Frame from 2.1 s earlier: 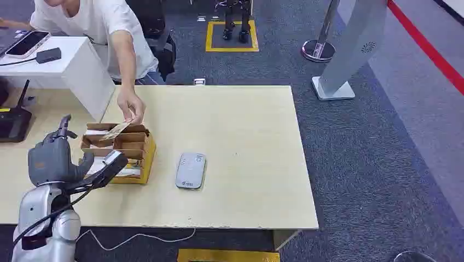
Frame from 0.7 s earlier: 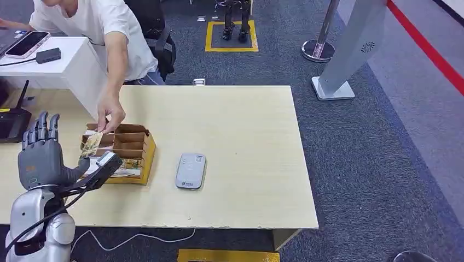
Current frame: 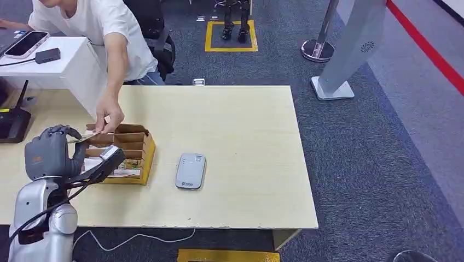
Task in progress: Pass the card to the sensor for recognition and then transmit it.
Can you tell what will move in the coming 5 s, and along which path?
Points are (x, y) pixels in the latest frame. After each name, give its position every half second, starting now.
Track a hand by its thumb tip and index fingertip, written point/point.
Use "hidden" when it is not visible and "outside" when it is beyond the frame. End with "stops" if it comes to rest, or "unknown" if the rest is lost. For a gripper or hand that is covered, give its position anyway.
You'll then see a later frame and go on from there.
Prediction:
yellow printed card: (84, 138) (85, 136) (91, 138) (98, 140) (125, 138) (150, 135) (150, 143) (146, 151) (150, 157) (159, 160) (166, 155)
robot hand: (83, 143)/(79, 137) (82, 141)/(78, 135) (88, 143)/(85, 137) (94, 145)/(91, 139) (121, 143)/(119, 137) (148, 139)/(148, 133) (152, 146)/(151, 139) (151, 153)/(148, 145) (154, 158)/(152, 150) (163, 160)/(163, 153) (170, 156)/(170, 149)
human hand on the right: (98, 131)/(104, 132) (94, 126)/(101, 133) (109, 112)/(114, 120) (124, 99)/(127, 107) (127, 96)/(130, 103) stops

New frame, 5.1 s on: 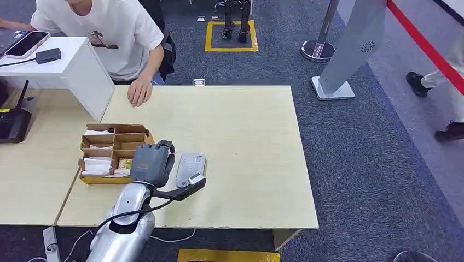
yellow printed card: (167, 154) (173, 164) (182, 167) (186, 171) (190, 173) (195, 176) (179, 165) (102, 121) (33, 88) (31, 87) (84, 88)
robot hand: (172, 155)/(172, 148) (175, 166)/(175, 159) (180, 169)/(181, 162) (184, 173)/(185, 165) (188, 176)/(189, 169) (192, 181)/(191, 175) (176, 169)/(175, 162) (102, 126)/(98, 118) (34, 96)/(28, 86) (31, 97)/(24, 85) (72, 104)/(57, 76)
human hand on the right: (128, 96)/(131, 103) (128, 96)/(131, 103) (128, 96)/(131, 103) (128, 96)/(131, 103) (128, 96)/(131, 103) (129, 96)/(131, 103) (129, 96)/(131, 103) (106, 82)/(113, 94) (61, 75)/(67, 87) (38, 80)/(41, 86) (88, 82)/(92, 86)

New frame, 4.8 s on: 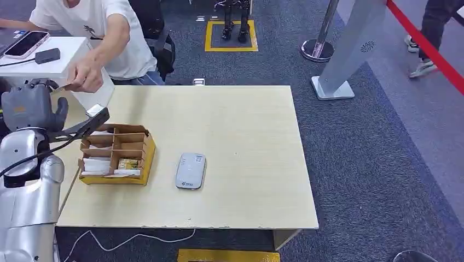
yellow printed card: (62, 88) (118, 90) (125, 101) stops
robot hand: (62, 100)/(56, 85) (87, 111)/(59, 62) (97, 121)/(79, 72) (117, 137)/(105, 90) (132, 157)/(123, 111) (131, 171)/(122, 125) (116, 180)/(109, 134) (112, 181)/(104, 135) (106, 187)/(98, 141) (103, 193)/(99, 146) (100, 196)/(95, 151)
human hand on the right: (69, 81)/(72, 87) (117, 83)/(121, 85) (121, 92)/(125, 99) (122, 93)/(126, 102) stops

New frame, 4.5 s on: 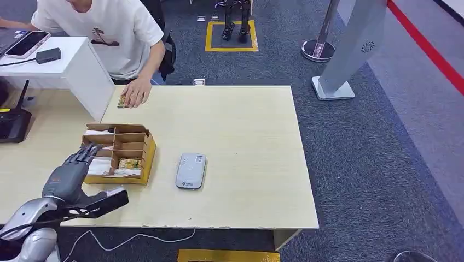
robot hand: (103, 193)/(99, 146) (100, 196)/(95, 151) (96, 199)/(91, 155) (93, 202)/(86, 160) (95, 187)/(89, 145) (97, 173)/(92, 131) (98, 170)/(93, 128) (98, 170)/(92, 128) (95, 175)/(88, 133) (91, 181)/(84, 138) (92, 183)/(84, 140)

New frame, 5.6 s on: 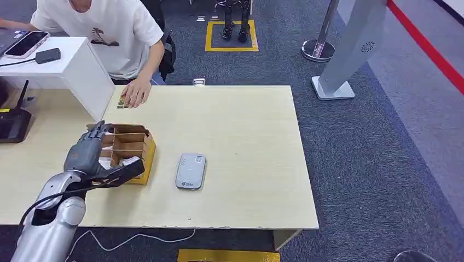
yellow printed card: hidden hidden hidden hidden hidden hidden hidden hidden hidden (94, 174) (120, 208)
robot hand: (118, 167)/(111, 126) (121, 167)/(113, 127) (130, 154)/(118, 111) (139, 147)/(125, 103) (146, 147)/(133, 104) (141, 171)/(139, 128) (117, 181)/(112, 136) (112, 178)/(110, 145) (108, 175)/(109, 155) (104, 172)/(107, 164) (99, 174)/(104, 169)

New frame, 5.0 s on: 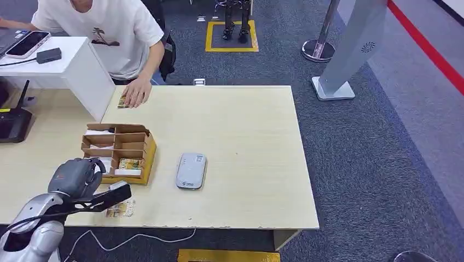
yellow printed card: (120, 208) (120, 208) (120, 208) (120, 208) (120, 208) hidden hidden hidden (130, 164) stops
robot hand: (99, 174)/(104, 169) (101, 172)/(104, 167) (110, 163)/(97, 142) (116, 155)/(95, 126) (121, 149)/(97, 116) (122, 149)/(97, 115) (123, 151)/(98, 117) (123, 151)/(98, 117) (120, 152)/(91, 117) (117, 163)/(95, 118) (111, 173)/(95, 127)
human hand on the right: (122, 94)/(125, 104) (122, 94)/(125, 104) (122, 94)/(125, 104) (117, 136)/(122, 145) (110, 205)/(117, 214) (114, 194)/(122, 201) (122, 164)/(129, 168) (137, 144)/(141, 152) (119, 101)/(122, 107) (117, 98)/(119, 108) (116, 97)/(119, 108)

